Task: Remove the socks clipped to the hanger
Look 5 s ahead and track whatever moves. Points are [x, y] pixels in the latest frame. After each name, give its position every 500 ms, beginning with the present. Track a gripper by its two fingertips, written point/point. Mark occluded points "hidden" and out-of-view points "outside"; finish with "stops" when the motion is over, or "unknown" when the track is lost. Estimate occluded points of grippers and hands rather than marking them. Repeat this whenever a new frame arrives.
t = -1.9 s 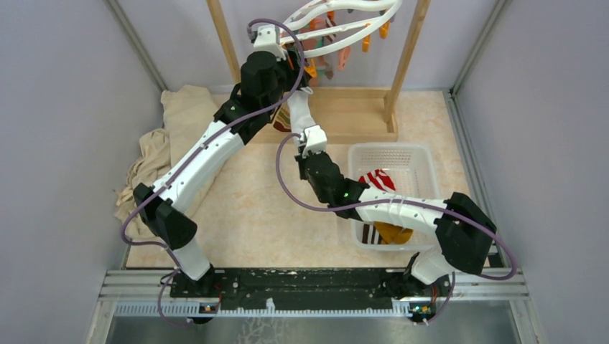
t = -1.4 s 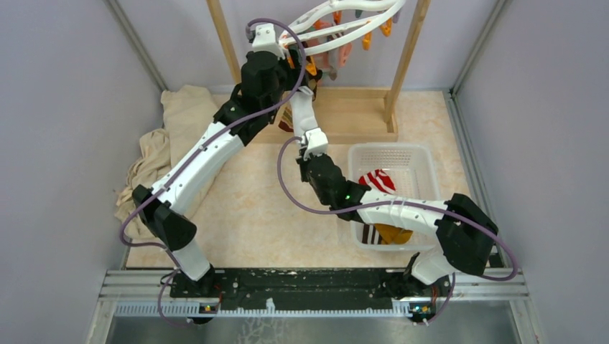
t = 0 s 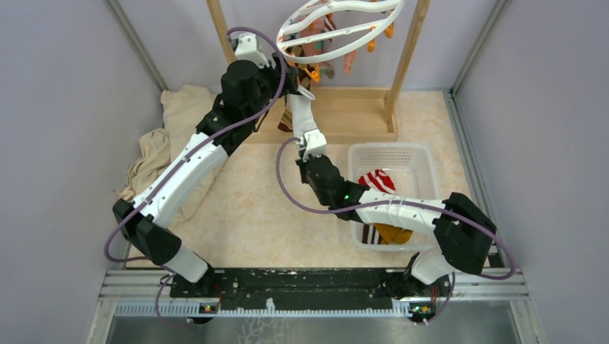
white sock: [303, 116] [302, 117] [302, 118] [302, 118] [302, 117] [304, 117] [309, 118] [322, 132] [341, 156] [362, 174] [380, 177]
robot's left gripper: [272, 72]/[295, 68] [276, 74]/[299, 69] [284, 73]/[304, 69] [283, 73]/[303, 68] [286, 67]/[300, 64] [289, 66]/[296, 64] [288, 66]/[295, 64] [288, 66]/[295, 65] [283, 67]/[290, 65] [283, 69]/[289, 68] [289, 75]/[295, 75]
robot's right gripper: [302, 158]/[302, 157] [300, 158]/[300, 158] [300, 158]/[301, 158] [300, 159]/[300, 158] [299, 159]/[300, 159] [301, 161]/[301, 160] [311, 160]/[311, 160] [331, 161]/[331, 161] [358, 159]/[359, 159] [379, 150]/[380, 150] [390, 157]/[391, 157]

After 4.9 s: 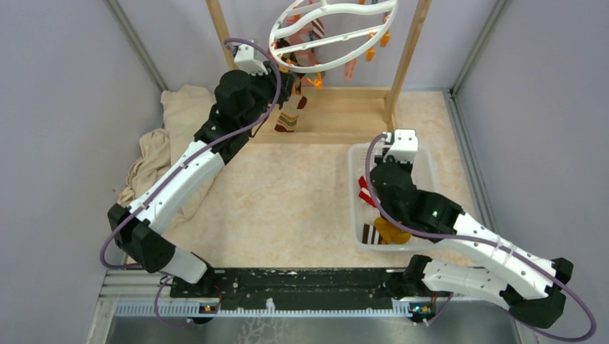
white sock: [381, 177] [376, 182] [371, 187] [373, 192] [374, 195] [374, 195] [374, 195] hidden hidden hidden hidden
beige sock with striped toe: [291, 100] [293, 105] [295, 111] [286, 100] [278, 93] [277, 91] [281, 89] [282, 91] [283, 93] [283, 97] [285, 104]
white round clip hanger: [334, 33] [334, 31] [333, 30] [328, 29] stops
robot's left gripper: [288, 75]/[295, 75] [293, 77]/[299, 77] [300, 88]/[317, 93] [290, 102]/[311, 112] [248, 124]/[276, 129] [244, 131]/[268, 131] [258, 111]/[281, 114] [272, 101]/[293, 107] [287, 102]/[287, 102] [286, 102]/[286, 102] [289, 118]/[289, 118]
robot's right gripper: [390, 156]/[391, 156] [380, 182]/[386, 183] [364, 176]/[389, 176] [354, 170]/[380, 166] [330, 156]/[355, 150] [323, 168]/[348, 162] [324, 168]/[348, 162] [322, 169]/[346, 164] [321, 171]/[344, 166] stops

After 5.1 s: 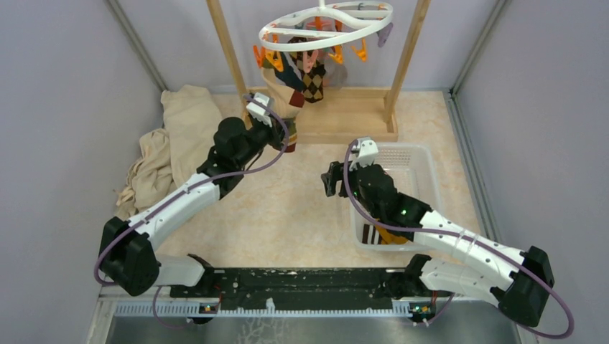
beige sock with striped toe: [285, 105] [296, 117] [304, 121] [310, 124] [318, 122] [328, 117] [352, 106] [352, 108] [349, 110] [346, 110] [343, 110]
white round clip hanger: [325, 28] [329, 27] [332, 27] stops
robot's left gripper: [292, 120]/[292, 120] [308, 132]/[308, 132] [322, 141]/[322, 141] [326, 147]/[327, 147] [313, 137]/[324, 142] [283, 112]/[301, 117] [266, 104]/[285, 107] [256, 100]/[276, 102] [261, 93]/[283, 94] [277, 96]/[297, 101] [282, 95]/[289, 96]
robot's right gripper: [322, 175]/[344, 169] [317, 172]/[342, 165] [303, 171]/[328, 161] [316, 162]/[316, 162] [336, 149]/[336, 149] [339, 145]/[340, 145] [375, 128]/[376, 129] [371, 133]/[371, 133] [366, 138]/[367, 138] [362, 139]/[362, 139] [360, 136]/[361, 136]

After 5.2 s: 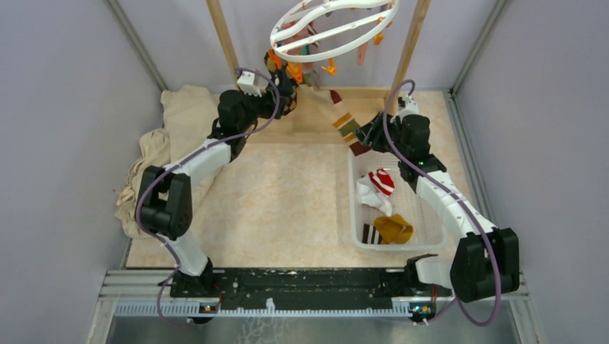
white sock: [374, 195] [374, 195] [374, 195] [374, 195] [374, 195] [374, 195] [371, 199] [371, 197] [359, 204] [342, 221] [342, 221]
beige sock with striped toe: [338, 113] [284, 104] [287, 98] [279, 90] [279, 92] [277, 94] stops
white plastic basket: [394, 196] [394, 196] [394, 196] [394, 196] [394, 196] [394, 196] [391, 200] [390, 200] [380, 205] [363, 215] [363, 215]
red and white striped sock: [380, 182] [380, 182] [380, 182] [380, 182] [380, 182] [380, 182] [377, 186] [378, 182] [363, 188] [340, 202] [340, 202]
mustard sock with striped cuff: [388, 230] [388, 230] [388, 230] [388, 230] [388, 230] [388, 230] [386, 235] [385, 234] [378, 238] [368, 247] [368, 247]
robot's left gripper: [269, 94]/[286, 97] [233, 103]/[256, 101] [235, 118]/[257, 117] [235, 129]/[256, 127] [237, 130]/[249, 128] [235, 137]/[246, 135] [232, 145]/[243, 142] [230, 161]/[242, 157] [230, 151]/[242, 148] [224, 142]/[237, 139] [222, 147]/[240, 142]
robot's right gripper: [355, 131]/[366, 134] [376, 104]/[391, 109] [381, 120]/[394, 125] [382, 127]/[395, 131] [386, 128]/[396, 132] [387, 129]/[397, 132] [388, 138]/[396, 140] [387, 126]/[398, 129] [371, 138]/[379, 139] [293, 167]/[301, 163] [318, 138]/[333, 134]

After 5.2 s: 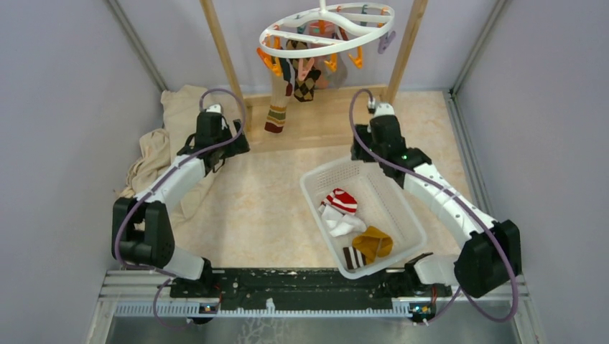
white sock: [342, 221] [342, 221] [342, 221] [318, 224] [318, 224] [315, 225] [305, 229] [296, 234] stops
white plastic basket: [363, 215] [363, 215] [363, 215] [332, 210] [332, 210] [329, 210] [316, 214] [304, 217] [298, 217] stops
red and white striped sock: [340, 202] [340, 202] [340, 202] [311, 205] [311, 205] [308, 206] [297, 211] [286, 216] [280, 219] stops
mustard sock with striped cuff: [368, 247] [368, 247] [368, 247] [352, 239] [352, 238] [350, 238] [341, 240] [332, 242] [329, 239] stops
robot's left gripper: [222, 150]/[246, 143] [229, 142]/[253, 138] [230, 147]/[254, 142] [221, 143]/[246, 139] [224, 145]/[249, 141] [229, 148]/[253, 144] [229, 148]/[253, 144] [229, 148]/[253, 144] [229, 148]/[254, 144] [229, 146]/[254, 142] [232, 135]/[256, 129]
robot's right gripper: [351, 149]/[366, 148] [362, 179]/[375, 179] [308, 185]/[318, 181] [276, 201]/[286, 194] [338, 180]/[352, 177] [351, 182]/[365, 179] [340, 173]/[349, 170] [315, 173]/[318, 170] [299, 176]/[300, 172] [328, 138]/[342, 127] [384, 120]/[399, 120]

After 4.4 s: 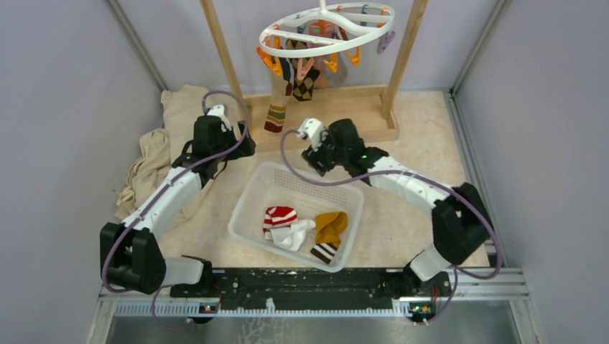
white round clip hanger: [327, 31] [327, 31] [326, 31] [325, 30] [324, 32] [324, 40] [324, 45] [323, 46] stops
robot's left gripper: [229, 148]/[254, 144] [231, 135]/[255, 130] [235, 138]/[258, 133] [237, 138]/[257, 132] [238, 140]/[252, 135] [236, 147]/[250, 142] [234, 166]/[248, 160] [229, 160]/[248, 153] [233, 133]/[247, 129] [229, 129]/[239, 126] [230, 136]/[243, 132]
robot's right gripper: [309, 164]/[319, 150] [373, 119]/[389, 117] [388, 121]/[401, 122] [386, 128]/[397, 129] [388, 130]/[397, 132] [389, 138]/[397, 140] [388, 154]/[397, 156] stops

